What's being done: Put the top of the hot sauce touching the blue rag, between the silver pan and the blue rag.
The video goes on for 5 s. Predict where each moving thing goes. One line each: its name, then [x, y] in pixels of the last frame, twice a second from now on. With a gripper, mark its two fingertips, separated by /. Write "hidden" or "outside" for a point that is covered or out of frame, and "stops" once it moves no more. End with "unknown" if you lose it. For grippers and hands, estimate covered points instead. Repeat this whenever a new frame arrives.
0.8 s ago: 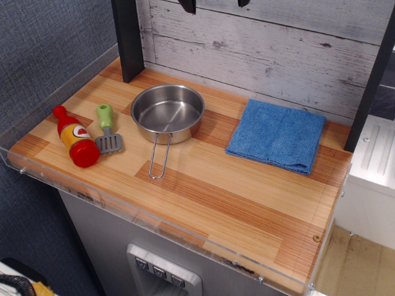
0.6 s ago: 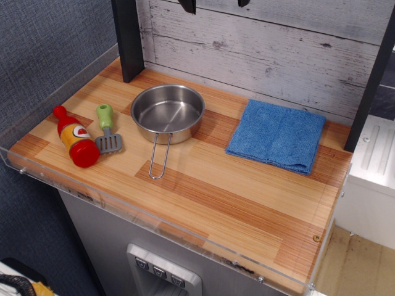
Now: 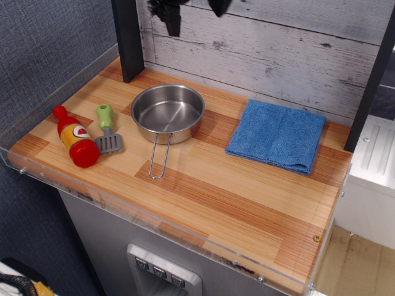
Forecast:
black robot gripper: [175, 36]/[219, 17] [106, 46]/[145, 22] [70, 88]/[112, 69] [44, 114]/[88, 100] [23, 130]/[70, 120] [10, 147]/[58, 140] [21, 148]/[67, 134] [25, 144]/[70, 125] [39, 149]/[83, 129] [60, 152]/[100, 135] [64, 150]/[97, 138]

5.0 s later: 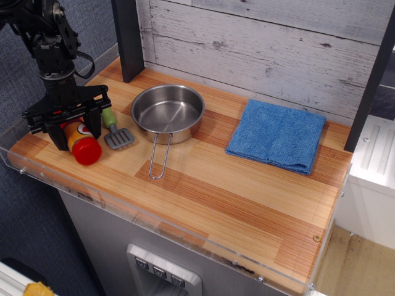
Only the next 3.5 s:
red hot sauce bottle: [78, 136] [81, 118] [119, 89] [153, 109] [186, 130] [202, 155] [201, 158] [199, 157]
black robot gripper: [64, 150]/[97, 138] [67, 132]/[100, 119] [104, 102]/[138, 89] [136, 118]/[171, 112] [169, 134]/[205, 135] [186, 158]/[221, 163] [184, 161]/[224, 167] [176, 148]/[219, 151]

